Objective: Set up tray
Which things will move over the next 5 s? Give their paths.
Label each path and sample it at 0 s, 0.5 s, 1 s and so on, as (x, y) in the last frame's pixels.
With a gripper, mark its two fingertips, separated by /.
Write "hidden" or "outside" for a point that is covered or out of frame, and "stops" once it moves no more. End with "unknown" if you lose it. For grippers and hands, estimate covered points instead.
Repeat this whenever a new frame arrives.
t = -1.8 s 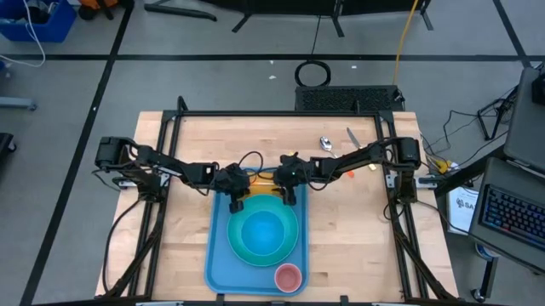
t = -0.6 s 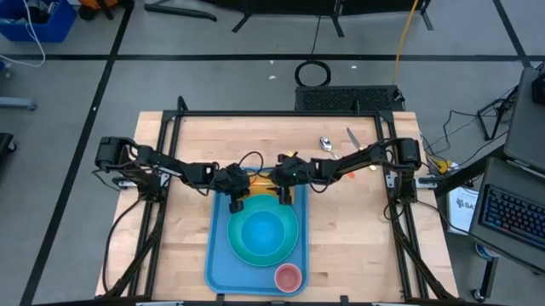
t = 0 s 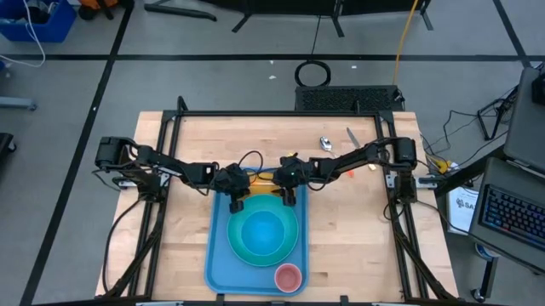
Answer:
robot's right gripper: (272, 191)/(271, 182) (268, 188)/(268, 178) (268, 189)/(268, 182) (268, 186)/(268, 180) (268, 187)/(268, 180) (269, 185)/(269, 182) (270, 183)/(270, 182) (269, 179)/(269, 179) (269, 181)/(269, 180) (266, 181)/(267, 176) (266, 175)/(267, 171)

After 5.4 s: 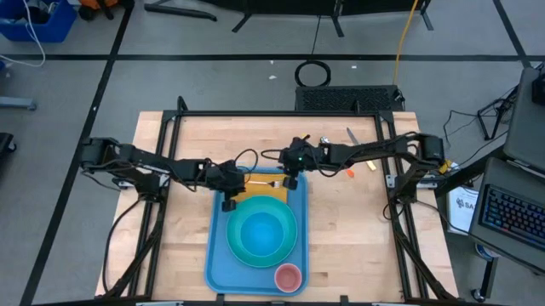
spoon with orange handle: (338, 158) (338, 158) (338, 158) (338, 158) (337, 158) (325, 151) (310, 142) (298, 144) (301, 154) stops
robot's left gripper: (245, 189)/(245, 191) (247, 186)/(247, 188) (248, 186)/(248, 188) (248, 186)/(248, 188) (249, 185)/(249, 187) (249, 185)/(249, 187) (253, 172)/(254, 174) (260, 162)/(261, 164) (278, 168)/(279, 170) (285, 160)/(287, 163) (286, 158)/(292, 169)
robot's right gripper: (277, 167)/(278, 163) (305, 157)/(308, 154) (322, 157)/(329, 152) (331, 158)/(339, 154) (329, 160)/(333, 157) (328, 157)/(328, 157) (305, 141)/(305, 141) (296, 143)/(296, 143) (298, 152)/(298, 152) stops

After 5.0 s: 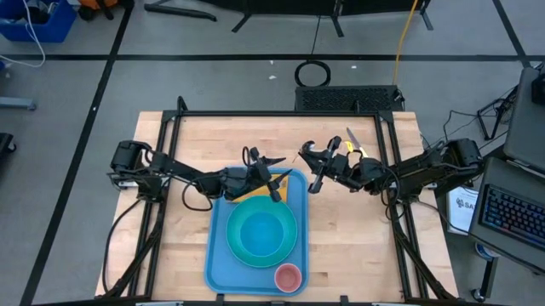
spoon with orange handle: (301, 153) (292, 157) (289, 160) (289, 160) (278, 165) (261, 173) (259, 174) (262, 173) (259, 173) stops
robot's left gripper: (286, 158)/(292, 169) (287, 157)/(292, 168) (281, 156)/(287, 166) (281, 156)/(287, 166) (284, 164)/(285, 165) (274, 166)/(274, 167) (252, 177)/(252, 177) (245, 182)/(246, 182) (243, 183)/(243, 183) stops
robot's right gripper: (299, 151)/(299, 151) (290, 155)/(291, 155) (287, 157)/(287, 157) (287, 158)/(287, 158) (287, 158)/(287, 158) (284, 163)/(286, 159) (289, 168)/(290, 162) (285, 180)/(285, 172) (282, 174)/(283, 164) (273, 175)/(273, 165) (276, 175)/(276, 168)

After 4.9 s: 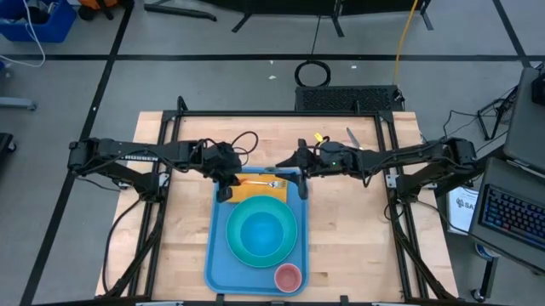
spoon with orange handle: (257, 175) (256, 175) (258, 172) (259, 169) (257, 171) (255, 172) (256, 162) (260, 155) (265, 161) (266, 162) (265, 165)
robot's left gripper: (240, 183)/(240, 184) (240, 184)/(240, 184) (241, 181)/(241, 183) (241, 175)/(241, 179) (238, 171)/(238, 176) (230, 159)/(231, 164) (221, 146)/(223, 151) (222, 154)/(223, 158) (233, 162)/(232, 166) (242, 169)/(240, 172) (240, 161)/(240, 164)
robot's right gripper: (275, 174)/(276, 166) (276, 172)/(276, 169) (277, 165)/(277, 165) (278, 162)/(278, 162) (278, 161)/(278, 161) (278, 158)/(278, 158) (277, 157)/(278, 157) (284, 150)/(284, 150) (289, 156)/(289, 156) stops

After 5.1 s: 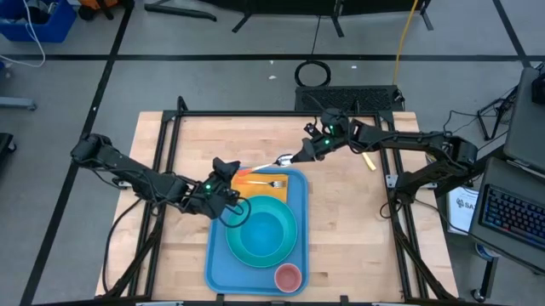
robot's left gripper: (240, 161)/(240, 164) (240, 159)/(239, 160) (240, 162)/(240, 162) (237, 159)/(238, 159) (242, 163)/(242, 169) (246, 163)/(245, 171) (248, 166)/(248, 170) (250, 169)/(250, 170) (246, 171)/(246, 172) (243, 172)/(243, 173) (238, 173)/(238, 173)
robot's right gripper: (290, 161)/(290, 161) (290, 166)/(290, 166) (289, 173)/(289, 173) (289, 169)/(289, 169) (295, 160)/(295, 160) (295, 160)/(295, 160) (295, 160)/(295, 160) (295, 160)/(295, 160) (293, 168)/(293, 168) (291, 173)/(292, 173) (289, 172)/(289, 170)

